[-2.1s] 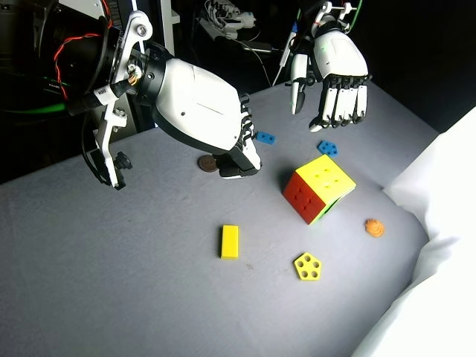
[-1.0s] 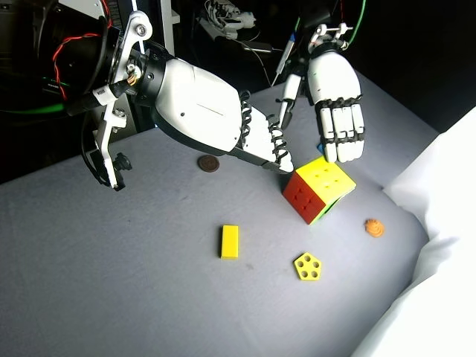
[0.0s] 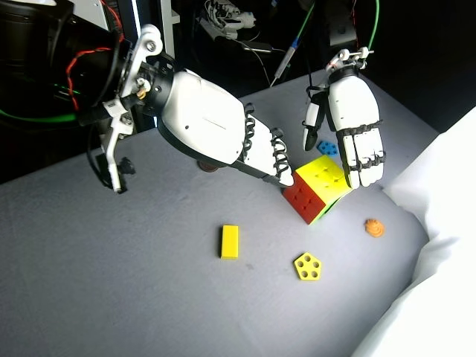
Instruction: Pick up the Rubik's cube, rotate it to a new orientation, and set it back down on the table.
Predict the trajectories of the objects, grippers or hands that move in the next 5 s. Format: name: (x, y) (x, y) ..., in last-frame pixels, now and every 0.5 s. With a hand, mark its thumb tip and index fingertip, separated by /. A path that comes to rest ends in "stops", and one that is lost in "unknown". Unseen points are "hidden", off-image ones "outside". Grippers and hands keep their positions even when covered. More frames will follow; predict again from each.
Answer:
left robot hand: (227, 129)/(286, 163) (230, 133)/(291, 169) (232, 129)/(293, 164) (233, 128)/(294, 163) (234, 130)/(295, 165) (240, 132)/(307, 164) (244, 132)/(316, 161) (244, 131)/(317, 160) (244, 130)/(318, 159) (243, 131)/(314, 160) (241, 131)/(309, 162)
right robot hand: (307, 150)/(354, 187) (303, 157)/(351, 198) (308, 163)/(358, 203) (305, 167)/(353, 208) (305, 168)/(354, 210) (306, 169)/(355, 212) (307, 169)/(355, 213) (307, 169)/(353, 214) (307, 169)/(352, 214) (306, 165)/(350, 210) (304, 159)/(347, 204)

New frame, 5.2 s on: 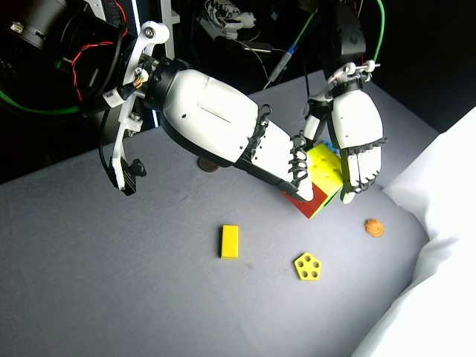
Rubik's cube: (317, 180) (316, 168) (315, 166) stops
left robot hand: (241, 132)/(307, 163) (245, 124)/(320, 160) (244, 121)/(323, 147) (242, 119)/(324, 132) (251, 118)/(321, 123) (253, 123)/(321, 133) (253, 126)/(317, 139) (251, 128)/(312, 142) (247, 131)/(307, 145) (245, 133)/(297, 146) (245, 135)/(296, 147)
right robot hand: (303, 157)/(346, 202) (304, 142)/(348, 192) stops

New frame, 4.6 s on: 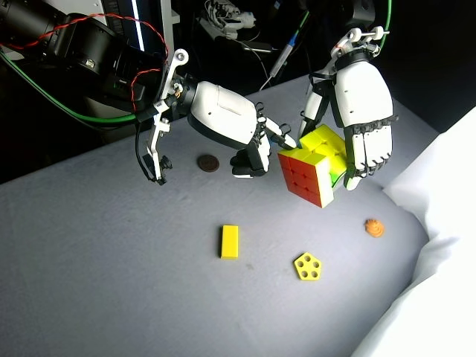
Rubik's cube: (317, 164) (318, 163) (319, 163) (321, 163) (323, 163) (325, 163) (323, 163) (321, 163) (320, 164) (313, 170) (300, 176)
left robot hand: (244, 134)/(295, 147) (245, 135)/(296, 148) (248, 139)/(295, 152) (250, 143)/(297, 155) (253, 146)/(299, 158) (256, 149)/(298, 161) (256, 150)/(295, 161) (241, 138)/(284, 153) (230, 125)/(279, 145) (241, 113)/(295, 136) (259, 112)/(316, 138)
right robot hand: (302, 141)/(350, 189) (303, 141)/(351, 189) (305, 142)/(354, 189) (307, 143)/(356, 189) (309, 143)/(358, 189) (309, 144)/(360, 189) (307, 143)/(358, 189) (305, 143)/(355, 189) (303, 144)/(354, 189) (298, 147)/(348, 192) (287, 151)/(332, 193)

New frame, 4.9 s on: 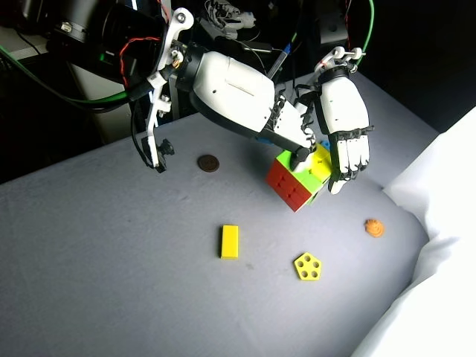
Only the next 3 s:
Rubik's cube: (301, 176) (293, 176) (291, 177) (290, 178) stops
left robot hand: (258, 112)/(313, 138) (264, 112)/(326, 141) (263, 109)/(325, 138) (263, 107)/(324, 135) (262, 106)/(322, 134) (261, 106)/(320, 135) (260, 106)/(318, 135)
right robot hand: (289, 151)/(334, 193) (280, 152)/(324, 193) (276, 154)/(327, 194) (272, 156)/(329, 195) (271, 151)/(330, 194) (275, 136)/(328, 190) (279, 123)/(327, 187)

